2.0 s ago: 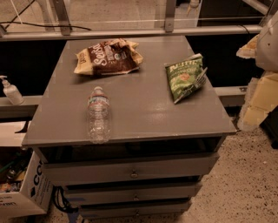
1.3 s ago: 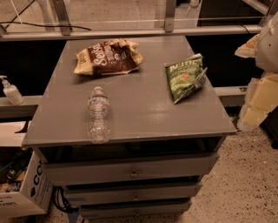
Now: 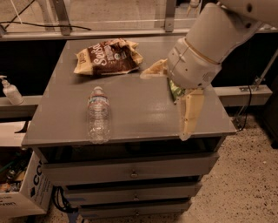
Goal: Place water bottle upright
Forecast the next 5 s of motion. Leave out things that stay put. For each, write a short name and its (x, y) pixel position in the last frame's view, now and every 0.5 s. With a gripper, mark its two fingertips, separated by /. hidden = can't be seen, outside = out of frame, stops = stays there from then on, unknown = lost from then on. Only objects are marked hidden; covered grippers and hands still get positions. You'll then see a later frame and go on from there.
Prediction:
robot gripper with yellow fingers: (140, 76)/(184, 139) (126, 70)/(174, 131) (113, 63)/(164, 122) (98, 59)/(153, 113) (80, 62)/(141, 103) (63, 65)/(130, 94) (56, 66)/(125, 91) (59, 70)/(129, 89) (64, 78)/(131, 89) (69, 85)/(134, 89) (69, 93)/(133, 95)

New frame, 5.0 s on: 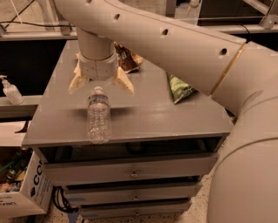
clear plastic water bottle: (99, 116) (99, 116) (99, 116) (94, 114) (92, 109) (83, 97) (75, 85) (74, 82) (79, 83) (84, 85) (86, 83)
robot gripper with yellow fingers: (69, 93)/(133, 95) (67, 102)/(128, 102) (69, 109)/(122, 108) (81, 111)/(109, 110) (81, 107)/(106, 107) (69, 96)/(95, 95) (56, 86)/(84, 83) (55, 81)/(82, 79) (58, 81)/(84, 78) (62, 81)/(87, 77) (63, 78)/(86, 73)

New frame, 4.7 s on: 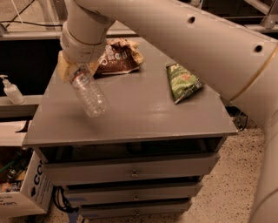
clear plastic water bottle: (86, 85) (86, 81) (86, 79) (85, 77) (85, 76) (85, 74) (88, 75) (90, 76) (91, 78) stops
robot gripper with yellow fingers: (63, 81)/(88, 77) (63, 76)/(85, 70) (63, 73)/(82, 66) (62, 71)/(80, 63) (62, 69)/(77, 61) (64, 69)/(77, 59) (68, 69)/(80, 58) (72, 70)/(83, 59) (74, 72)/(85, 62) stops

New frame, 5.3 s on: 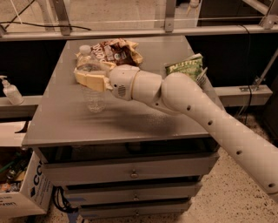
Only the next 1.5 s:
robot gripper with yellow fingers: (75, 73)/(86, 64) (72, 77)/(88, 62) (67, 89)/(96, 55) (75, 96)/(107, 57)

